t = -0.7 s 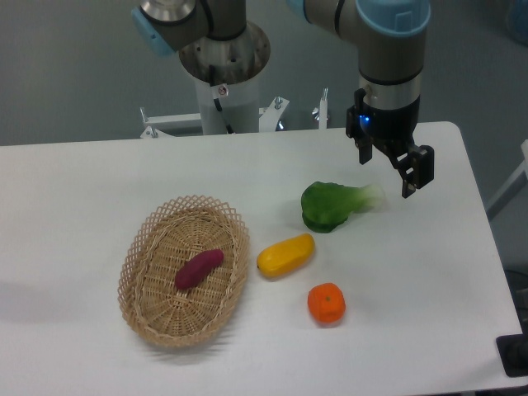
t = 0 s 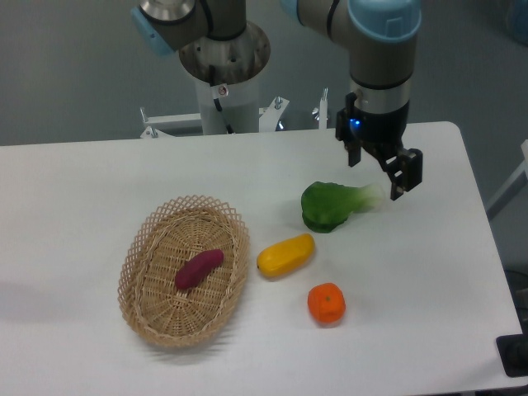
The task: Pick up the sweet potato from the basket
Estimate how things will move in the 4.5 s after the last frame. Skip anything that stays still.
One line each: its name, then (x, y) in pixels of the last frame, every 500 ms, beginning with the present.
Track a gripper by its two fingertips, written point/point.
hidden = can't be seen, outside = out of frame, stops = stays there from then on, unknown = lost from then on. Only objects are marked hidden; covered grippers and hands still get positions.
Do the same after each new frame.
purple sweet potato: (199, 269) (199, 269) (199, 269) (199, 269) (199, 269) (199, 270) (199, 272) (235, 275) (296, 271) (381, 235)
gripper: (397, 195)/(358, 164) (341, 211)/(294, 189) (263, 250)/(217, 233) (222, 264)/(183, 242) (217, 277)/(182, 254) (212, 279)/(184, 260) (203, 275)/(194, 269) (206, 280)/(198, 274) (309, 274)/(299, 268) (389, 236)/(378, 230)

